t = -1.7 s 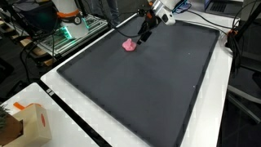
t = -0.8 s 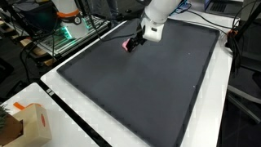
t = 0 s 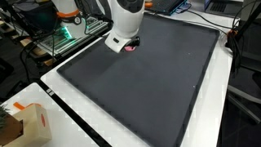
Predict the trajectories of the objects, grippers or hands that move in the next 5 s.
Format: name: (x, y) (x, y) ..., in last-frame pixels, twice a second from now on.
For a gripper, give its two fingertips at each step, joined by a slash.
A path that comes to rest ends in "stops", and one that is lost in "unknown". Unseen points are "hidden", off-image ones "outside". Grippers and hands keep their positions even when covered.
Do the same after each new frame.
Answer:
gripper: (115, 49)/(131, 48) (115, 45)/(130, 47) (120, 44)/(133, 48) (123, 45)/(134, 51) (123, 44)/(133, 49) (121, 43)/(133, 47) (120, 40)/(133, 42) (120, 36)/(135, 34) (122, 29)/(136, 23) (125, 24)/(136, 15) (127, 24)/(136, 13)

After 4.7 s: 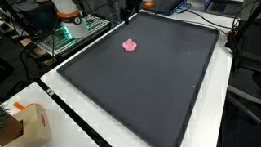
gripper: (127, 24)/(136, 13) (127, 24)/(136, 13) (126, 34)/(129, 22) (129, 42)/(131, 32) (130, 49)/(132, 40) (130, 49)/(131, 44) (131, 47)/(131, 46) (131, 48)/(131, 45) (130, 47)/(132, 40) (134, 42)/(134, 33) (138, 40)/(135, 33)

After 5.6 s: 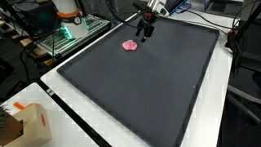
gripper: (143, 42)/(137, 36) (144, 43)/(138, 38) (144, 44)/(140, 38) (142, 46)/(142, 39) (138, 51)/(143, 44) (133, 52)/(144, 46) (125, 53)/(139, 50) (120, 49)/(135, 49) (119, 44)/(133, 46) (116, 44)/(130, 46) (115, 43)/(128, 45)

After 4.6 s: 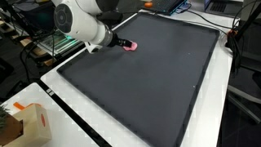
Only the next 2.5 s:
gripper: (116, 44)/(129, 46) (115, 43)/(128, 45) (117, 40)/(131, 40) (119, 36)/(134, 33) (119, 31)/(134, 25) (124, 29)/(136, 21)

